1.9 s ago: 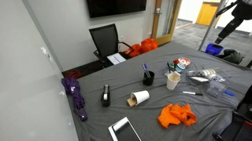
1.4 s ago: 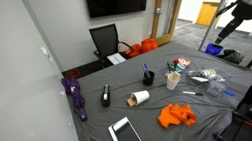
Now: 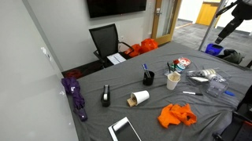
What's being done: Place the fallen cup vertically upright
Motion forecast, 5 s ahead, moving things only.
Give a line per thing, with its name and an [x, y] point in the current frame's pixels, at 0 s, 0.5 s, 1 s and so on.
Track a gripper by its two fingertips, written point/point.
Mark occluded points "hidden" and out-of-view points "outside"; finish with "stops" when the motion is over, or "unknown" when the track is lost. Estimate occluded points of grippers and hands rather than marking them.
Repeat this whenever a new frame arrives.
gripper: [225, 34]/[217, 42] [225, 34]/[217, 42] [225, 34]/[217, 42] [225, 34]/[217, 42] [225, 34]/[217, 42] [225, 34]/[217, 42] [225, 34]/[217, 42] [225, 34]/[217, 42] [221, 37]/[212, 46] [209, 49]/[198, 57] [196, 55]/[185, 60]

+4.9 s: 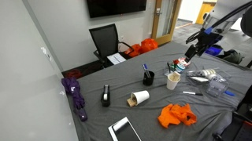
gripper: [197, 55]/[187, 61] [193, 55]/[182, 60] [193, 55]/[182, 60] [187, 63]/[174, 70] [178, 71]/[165, 78] [167, 73]/[156, 81] [166, 70]/[155, 79] [165, 71]/[154, 80] [157, 78]/[145, 84] [150, 85]/[139, 90] [147, 88]/[136, 93]

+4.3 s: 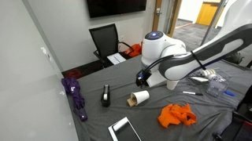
white paper cup with brown packets: [140, 97] [140, 97] [140, 97] [140, 97] [140, 97] [140, 97] [140, 97] [140, 97] hidden [140, 93] [140, 89]
gripper: [153, 82]/[141, 87] [147, 88]/[136, 93] [147, 88]/[136, 93] [146, 90]/[134, 96] [142, 92]/[131, 98] [145, 91]/[134, 97] [149, 88]/[138, 95] [151, 89]/[144, 94] [149, 90]/[147, 91] [148, 88]/[148, 88] [145, 84]/[145, 85]

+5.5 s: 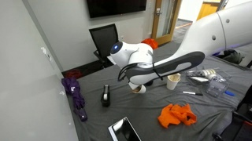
white paper cup with brown packets: [139, 89] [138, 92] [142, 92] [145, 92] [146, 92] [150, 89] [157, 88] [161, 90] stops
gripper: [142, 84]/[141, 84] [143, 87]/[142, 88] [148, 88]/[147, 88] [151, 89]/[151, 89] [151, 89]/[151, 89] [154, 86]/[154, 86] [163, 85]/[163, 85] [167, 87]/[167, 87] [167, 87]/[166, 87] [166, 88]/[165, 88] [167, 87]/[163, 87]

